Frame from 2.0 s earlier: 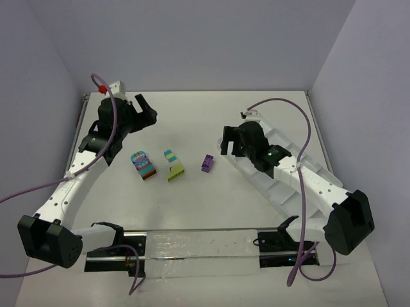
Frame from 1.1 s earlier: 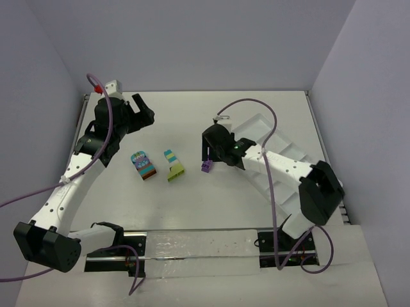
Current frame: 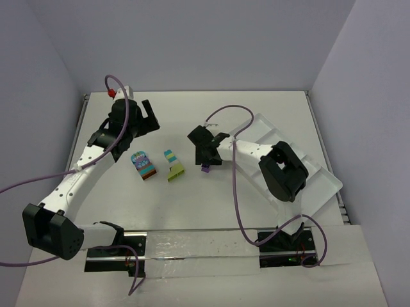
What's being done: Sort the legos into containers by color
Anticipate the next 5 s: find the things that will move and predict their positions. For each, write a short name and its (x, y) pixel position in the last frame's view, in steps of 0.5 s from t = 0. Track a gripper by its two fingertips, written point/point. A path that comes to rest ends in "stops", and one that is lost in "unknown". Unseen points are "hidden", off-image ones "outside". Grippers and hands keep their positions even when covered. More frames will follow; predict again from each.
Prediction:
small purple brick: hidden hidden (199, 145) (198, 148) (198, 150) (199, 150) (199, 150) (197, 151) (198, 152) (227, 132) hidden
purple brick with orange print: (206, 166) (204, 166) (197, 156) (191, 151) (191, 153) (191, 155) (192, 155) (190, 156) (191, 157) (190, 159) (193, 150)
robot's left gripper: (135, 127)/(156, 120) (134, 129)/(155, 121) (130, 131)/(151, 123) (166, 133)/(180, 137) (182, 142)/(186, 149) (186, 144)/(188, 149) (186, 146)/(187, 150) (189, 148)/(190, 153) (190, 150)/(191, 153) (190, 151)/(190, 154) (191, 140)/(193, 141)
robot's right gripper: (202, 163)/(214, 163) (203, 163)/(211, 163) (190, 146)/(197, 145) (194, 148)/(197, 147) (195, 150)/(196, 149) (196, 151)/(196, 150) (195, 151)/(195, 149) (194, 152)/(194, 150) (195, 152)/(195, 151) (223, 132)/(228, 133) (251, 124)/(258, 127)

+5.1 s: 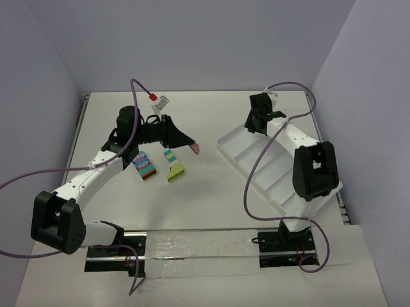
purple brick with orange print: (193, 148) (193, 145) (205, 139) (221, 135) (236, 132) (237, 137) stops
robot's left gripper: (191, 139)/(193, 140) (189, 137)/(192, 138) (200, 133)/(203, 133) (221, 128)/(225, 128) (232, 125)/(237, 124) (229, 129)/(241, 126) (179, 133)/(195, 129) (133, 147)/(151, 135) (120, 149)/(136, 134) stops
robot's right gripper: (250, 125)/(257, 128) (249, 127)/(257, 129) (247, 124)/(261, 129) (261, 119)/(276, 127) (266, 124)/(282, 133) (266, 124)/(282, 133) (225, 140)/(242, 140) (182, 167)/(197, 159) (163, 154)/(179, 146) (161, 152)/(173, 146) (164, 155)/(173, 150)

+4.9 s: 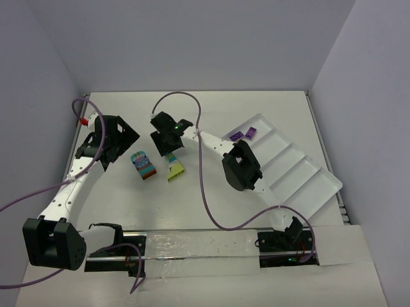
teal square brick: (168, 153) hidden (195, 125) hidden hidden hidden hidden (195, 133) hidden (263, 145) (265, 148)
small lime brick: (170, 156) (171, 156) (188, 136) (193, 134) (193, 135) (193, 137) (191, 139) (184, 145) (179, 143) (182, 137) (189, 132)
teal square brick: (172, 160) (173, 159) (189, 140) (193, 138) (193, 139) (193, 141) (191, 143) (184, 149) (180, 148) (182, 142) (188, 137)
lime and white brick stack: (176, 171) (176, 170) (188, 151) (190, 150) (190, 151) (191, 152) (189, 154) (182, 161) (178, 159) (180, 153) (185, 149)
robot's left gripper: (120, 151)/(136, 135) (120, 151)/(136, 136) (143, 151)/(157, 140) (176, 156)/(187, 148) (190, 160)/(199, 151) (193, 152)/(196, 149) (192, 154)/(195, 151) (180, 163)/(185, 160) (175, 160)/(181, 158) (179, 151)/(185, 149) (185, 146)/(190, 144)
robot's right gripper: (163, 154)/(173, 149) (166, 155)/(172, 152) (183, 135)/(191, 134) (189, 129)/(196, 130) (188, 130)/(195, 131) (189, 132)/(196, 133) (189, 133)/(196, 134) (193, 131)/(200, 131) (214, 139)/(222, 139) (256, 140)/(263, 142) (262, 143)/(274, 148)

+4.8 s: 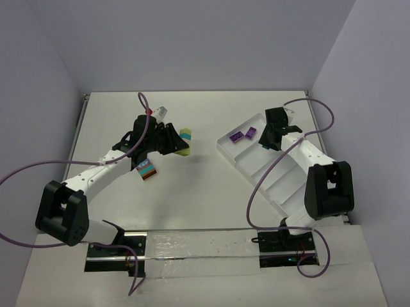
small lime brick: (186, 131) (193, 134) (198, 135) (198, 136) (197, 137) (197, 137) (201, 135) (209, 132) hidden hidden hidden
teal square brick: (186, 136) (192, 139) (197, 140) (197, 141) (196, 142) (196, 142) (200, 140) (208, 136) (224, 136) (234, 141) (233, 142)
lime and white brick stack: (183, 148) (188, 150) (192, 152) (192, 153) (192, 153) (192, 153) (193, 155) (193, 156) (189, 158) (184, 160) (187, 162)
robot's left gripper: (183, 147)/(188, 145) (187, 147)/(192, 146) (194, 150)/(197, 151) (192, 151)/(196, 151) (192, 152)/(196, 151) (192, 151)/(197, 151) (192, 151)/(196, 151) (193, 156)/(198, 156) (191, 154)/(196, 154) (180, 159)/(191, 157) (172, 143)/(191, 139)
robot's right gripper: (264, 143)/(271, 146) (260, 144)/(272, 149) (216, 136)/(233, 138) (205, 130)/(221, 135) (192, 130)/(208, 134) (194, 134)/(203, 137) (193, 135)/(200, 137) (205, 127)/(212, 129) (225, 129)/(232, 132) (233, 135)/(240, 137) (233, 136)/(240, 138)

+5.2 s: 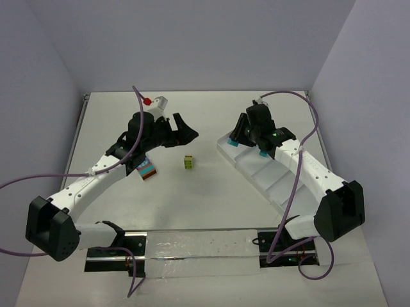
small lime brick: hidden hidden (223, 141) (226, 138) (228, 136) (250, 136) hidden hidden (277, 162) hidden hidden
teal square brick: (233, 142) (226, 145) (220, 145) (221, 146) (222, 146) (233, 152) hidden (252, 165) stops
robot's left gripper: (182, 136)/(198, 134) (205, 150)/(217, 151) (213, 148)/(222, 149) (220, 147)/(224, 147) (221, 149)/(225, 149) (235, 152)/(239, 153) (251, 150)/(256, 151) (244, 157)/(258, 160) (236, 146)/(252, 149) (177, 149)/(193, 144) (149, 146)/(164, 134)
robot's right gripper: (231, 136)/(238, 139) (223, 139)/(230, 141) (218, 139)/(224, 141) (217, 139)/(223, 141) (225, 132)/(231, 135) (258, 135)/(265, 139) (283, 156)/(289, 162) (281, 159)/(288, 165) (270, 153)/(284, 163) (209, 154)/(227, 152) (184, 159)/(202, 158)

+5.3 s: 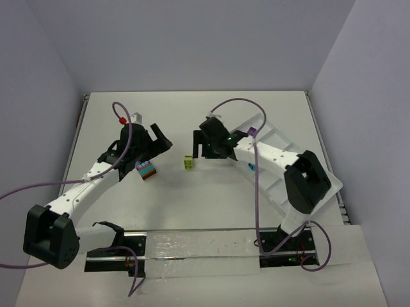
lime and white brick stack: (188, 162) (189, 162) (189, 162) (191, 163) (190, 164) (187, 163) (185, 163) hidden (187, 159) (193, 154) (201, 154)
robot's left gripper: (154, 152)/(171, 144) (179, 157)/(198, 156) (185, 160)/(198, 161) (183, 162)/(196, 162) (180, 163)/(194, 162) (173, 162)/(189, 160) (176, 163)/(190, 162) (178, 163)/(190, 163) (183, 160)/(190, 161) (186, 148)/(192, 148) (197, 154)/(200, 156)
robot's right gripper: (195, 154)/(214, 155) (231, 135)/(250, 140) (231, 138)/(249, 142) (231, 139)/(249, 144) (230, 140)/(248, 144) (230, 141)/(248, 145) (231, 144)/(249, 148) (231, 144)/(249, 148) (231, 144)/(249, 149) (222, 143)/(239, 145) (209, 149)/(217, 144)

